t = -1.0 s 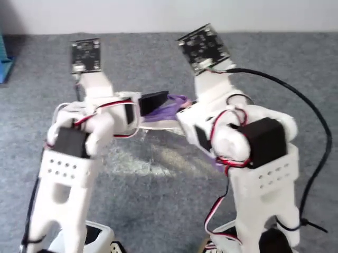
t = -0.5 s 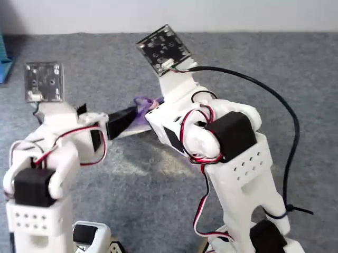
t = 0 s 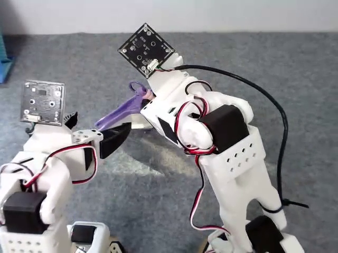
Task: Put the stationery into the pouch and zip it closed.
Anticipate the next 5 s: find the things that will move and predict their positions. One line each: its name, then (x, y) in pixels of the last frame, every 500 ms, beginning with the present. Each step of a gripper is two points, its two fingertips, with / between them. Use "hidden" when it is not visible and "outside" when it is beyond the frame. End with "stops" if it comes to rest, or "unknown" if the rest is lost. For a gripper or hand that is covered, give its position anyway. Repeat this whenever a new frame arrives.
translucent purple zipper pouch: (143, 119) (141, 115) (140, 110) (139, 106) (135, 108) (132, 110) (132, 112) (132, 115) (153, 133) (177, 153) (193, 164)
left gripper: (77, 111)/(132, 123) (94, 109)/(133, 116) (111, 106)/(134, 110) (128, 103)/(136, 104) (125, 112)/(133, 113) (123, 121)/(129, 122) (121, 125)/(127, 127) (119, 129)/(126, 131) (120, 129)/(143, 142) (117, 126)/(158, 149) (96, 125)/(137, 139)
right gripper: (145, 100)/(151, 95) (146, 100)/(153, 95) (148, 99)/(154, 95) (150, 99)/(156, 94) (149, 81)/(155, 76) (149, 63)/(155, 58) (175, 58)/(183, 54) (201, 53)/(212, 49) (228, 56)/(240, 54) (256, 65)/(267, 64) (276, 90)/(287, 92)

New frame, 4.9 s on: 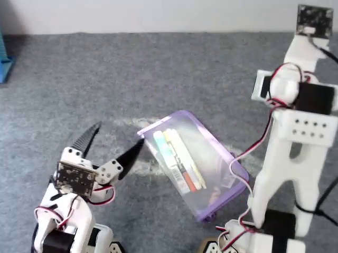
left gripper: (101, 122)/(145, 139) (75, 136)/(108, 138) (84, 147)/(100, 149) (91, 155)/(96, 157) (92, 160)/(98, 162) (93, 169)/(99, 170) stops
right gripper: (277, 81)/(288, 83) (271, 125)/(280, 129) (251, 150)/(258, 151) (237, 169)/(243, 169) (236, 177)/(243, 177) (239, 181)/(246, 181) stops

